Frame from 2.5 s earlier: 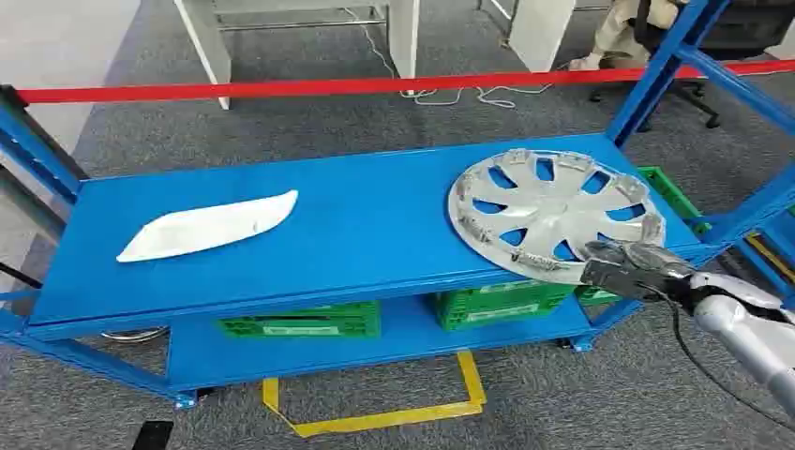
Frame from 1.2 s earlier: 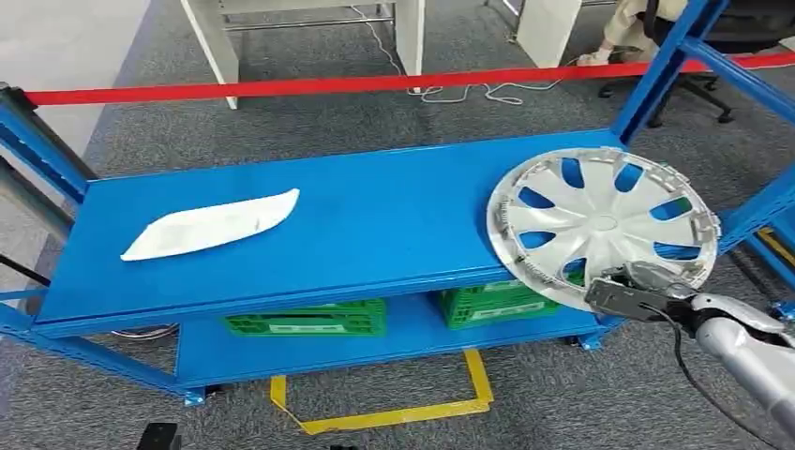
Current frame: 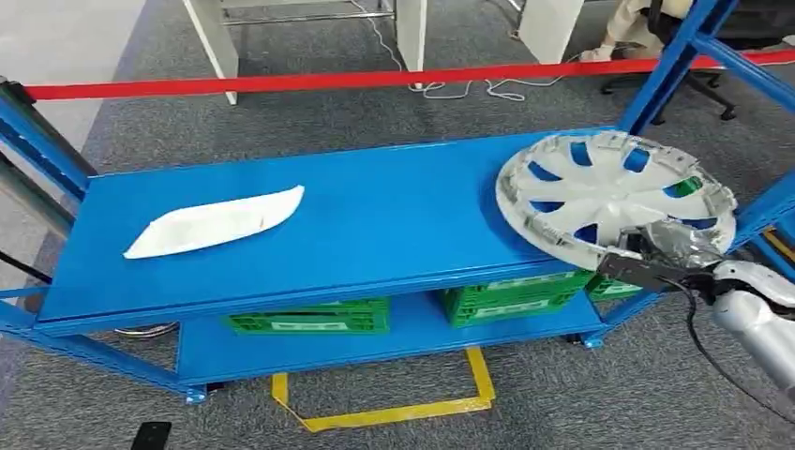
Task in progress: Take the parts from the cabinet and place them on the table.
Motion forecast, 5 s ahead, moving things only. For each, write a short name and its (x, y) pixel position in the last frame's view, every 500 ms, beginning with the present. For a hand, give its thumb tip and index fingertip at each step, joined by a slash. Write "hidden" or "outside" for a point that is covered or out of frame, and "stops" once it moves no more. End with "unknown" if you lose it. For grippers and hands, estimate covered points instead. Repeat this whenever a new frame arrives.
silver hubcap: (615, 201) (608, 168) (602, 134) (574, 112) (514, 105) (454, 98) (420, 79) (413, 76) (422, 72) (436, 70) (458, 65)
right robot hand: (619, 256)/(624, 236) (588, 226)/(597, 205) (557, 196)/(571, 173) (518, 178)/(534, 153) (467, 179)/(480, 151) (415, 180)/(426, 148) (383, 175)/(390, 141) (376, 171)/(384, 137) (380, 169)/(388, 136) (391, 165)/(400, 133) (408, 157)/(422, 127)

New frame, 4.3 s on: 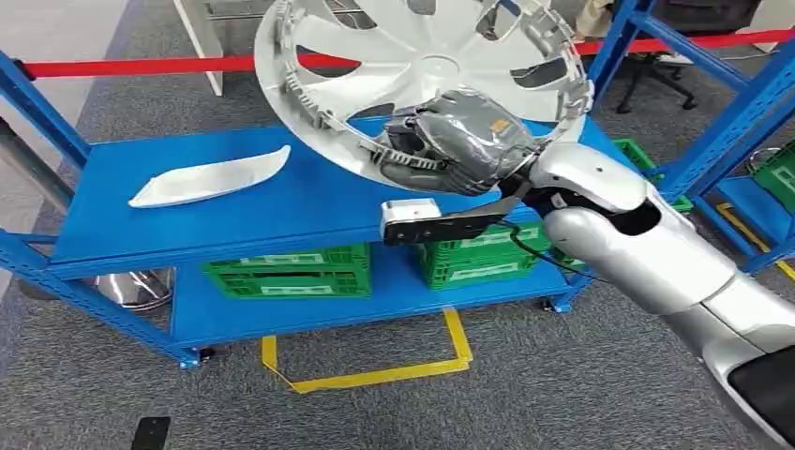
silver hubcap: (424, 73) (455, 66) (463, 65) (466, 72) (468, 79) (472, 83) (483, 84) (488, 83) (488, 84) (494, 81) (497, 81)
right robot hand: (381, 169)/(389, 137) (405, 158)/(417, 128) (412, 155)/(430, 126) (421, 154)/(439, 124) (429, 153)/(447, 123) (432, 154)/(450, 123) (437, 154)/(456, 123) (441, 152)/(461, 123) (445, 154)/(464, 124) (449, 152)/(469, 121) (453, 152)/(474, 121)

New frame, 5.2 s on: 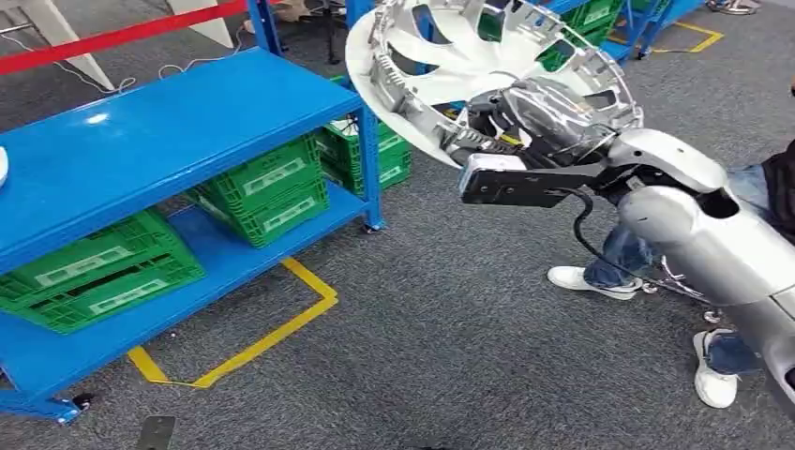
silver hubcap: (493, 82) (509, 80) (511, 80) (509, 81) (510, 82) (520, 82) (531, 81) (538, 80) (533, 77) (555, 75) (543, 77)
right robot hand: (453, 154)/(475, 122) (461, 153)/(481, 123) (463, 153)/(483, 123) (465, 153)/(485, 123) (468, 153)/(488, 123) (476, 152)/(497, 122) (485, 151)/(507, 120) (492, 150)/(514, 119) (491, 147)/(514, 114) (504, 144)/(530, 113) (498, 147)/(523, 114)

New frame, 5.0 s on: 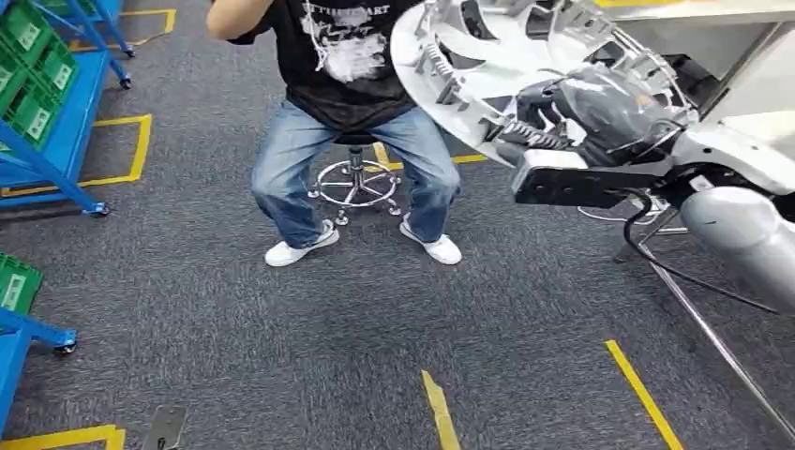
silver hubcap: (543, 77) (554, 77) (556, 80) (556, 83) (549, 81) (557, 83) (556, 83) (554, 83) (559, 84) stops
right robot hand: (498, 147)/(523, 114) (503, 147)/(529, 115) (506, 148)/(531, 117) (509, 150)/(532, 118) stops
human hand on the left: outside outside outside outside (60, 2)/(56, 16) (24, 2)/(19, 20) outside outside outside outside outside
human hand on the right: outside (381, 117)/(396, 122) (342, 121)/(357, 125) (292, 125)/(309, 129) (255, 127)/(272, 130) (202, 137)/(221, 140) (140, 152)/(161, 156) (85, 168)/(108, 170) (22, 191)/(42, 194) (2, 196)/(15, 201) outside

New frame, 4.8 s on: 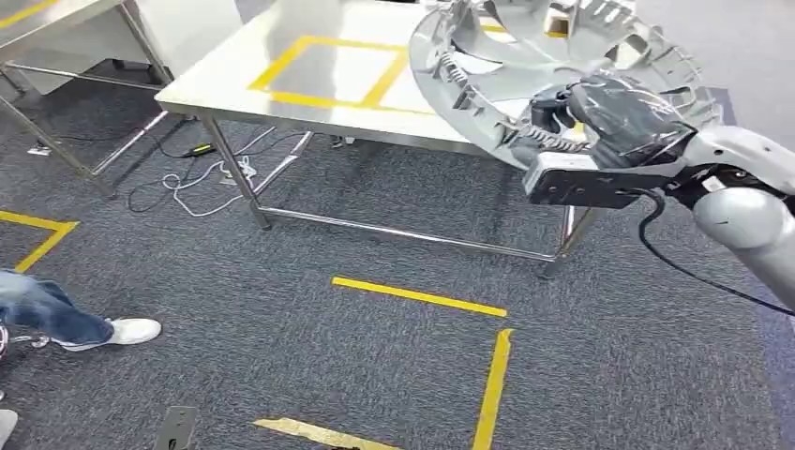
silver hubcap: (564, 85) (566, 85) (573, 89) (574, 91) (585, 91) (592, 93) (578, 97) (558, 101) (541, 102) (525, 104) (523, 99)
right robot hand: (513, 150)/(535, 119) (513, 157)/(534, 122) (524, 154)/(545, 123) (523, 159)/(545, 127) (533, 160)/(555, 128) (541, 166)/(564, 133) (526, 177)/(548, 146) (506, 181)/(526, 151) (493, 179)/(511, 150) (480, 178)/(497, 148) (477, 175)/(495, 144)

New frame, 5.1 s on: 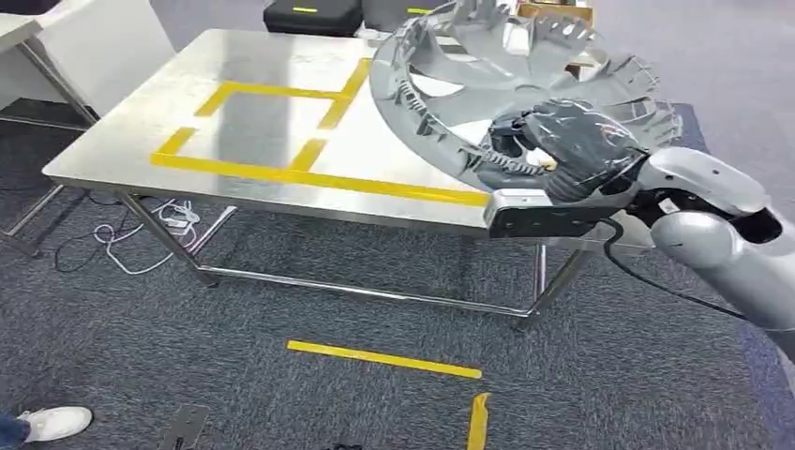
silver hubcap: (525, 99) (519, 108) (510, 112) (502, 115) (491, 129) (461, 175) (446, 203) (438, 214) (428, 223) (445, 230) (434, 230)
right robot hand: (478, 175)/(496, 144) (473, 179)/(491, 148) (468, 184)/(483, 154) (462, 188)/(476, 159) (445, 200)/(457, 172) (415, 235)/(425, 211) (397, 254)/(406, 232) (384, 258)/(393, 236) (370, 258)/(377, 235) (363, 248)/(359, 200) (348, 229)/(346, 175)

